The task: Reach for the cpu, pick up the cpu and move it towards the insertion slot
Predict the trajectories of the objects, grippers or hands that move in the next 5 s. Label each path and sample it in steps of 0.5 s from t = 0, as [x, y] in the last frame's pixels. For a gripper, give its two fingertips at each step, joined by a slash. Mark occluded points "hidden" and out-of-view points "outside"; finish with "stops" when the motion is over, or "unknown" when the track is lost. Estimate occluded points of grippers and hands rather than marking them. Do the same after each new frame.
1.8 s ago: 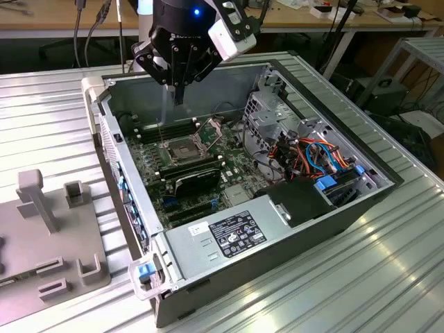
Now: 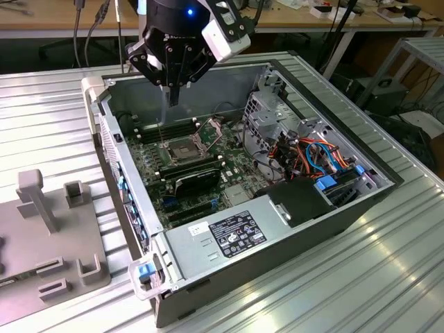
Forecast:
robot gripper: [171, 106]/[176, 105] [171, 106]/[175, 105] [169, 106]/[174, 106] [168, 107]/[172, 106] [166, 107]/[170, 106] [165, 107]/[169, 106] [163, 108]/[167, 107] [161, 108]/[165, 108] [160, 109]/[164, 108] stops

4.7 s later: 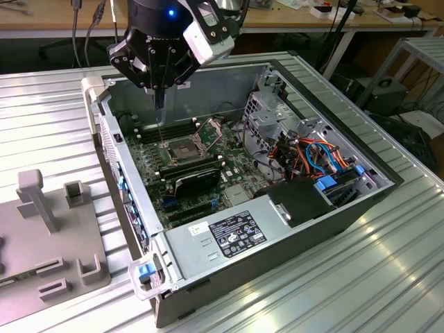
robot gripper: [157, 109]/[162, 108] [155, 109]/[160, 108] [154, 109]/[159, 109] [152, 110]/[157, 109] [151, 110]/[156, 109] [149, 110]/[154, 110] [146, 111]/[151, 110] [144, 111]/[149, 110] [143, 112]/[147, 111] [140, 112]/[145, 111] [137, 113]/[142, 112]

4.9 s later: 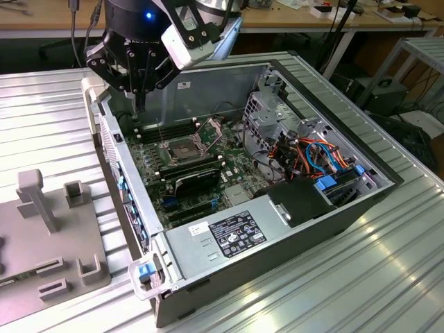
robot gripper: [138, 112]/[143, 112] [135, 113]/[140, 113] [132, 114]/[137, 113] [128, 115]/[133, 114] [125, 116]/[130, 114] [121, 117]/[126, 115] [117, 117]/[122, 116] [113, 118]/[118, 117] [107, 119]/[112, 118] [98, 122]/[103, 120] [89, 124]/[95, 122]

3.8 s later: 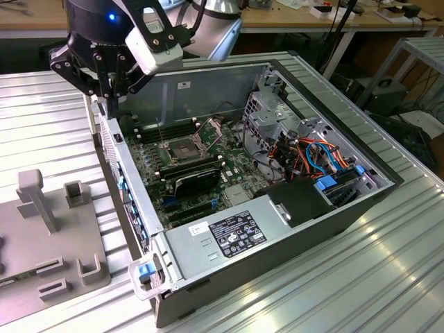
robot gripper: [110, 119]/[116, 117] [101, 121]/[107, 119] [92, 123]/[98, 121] [83, 125]/[89, 123] [74, 127]/[81, 125] [64, 129]/[70, 127] [53, 131]/[59, 129] [46, 132]/[53, 130] [38, 134]/[45, 131] [30, 135]/[36, 133] [18, 138]/[25, 135]

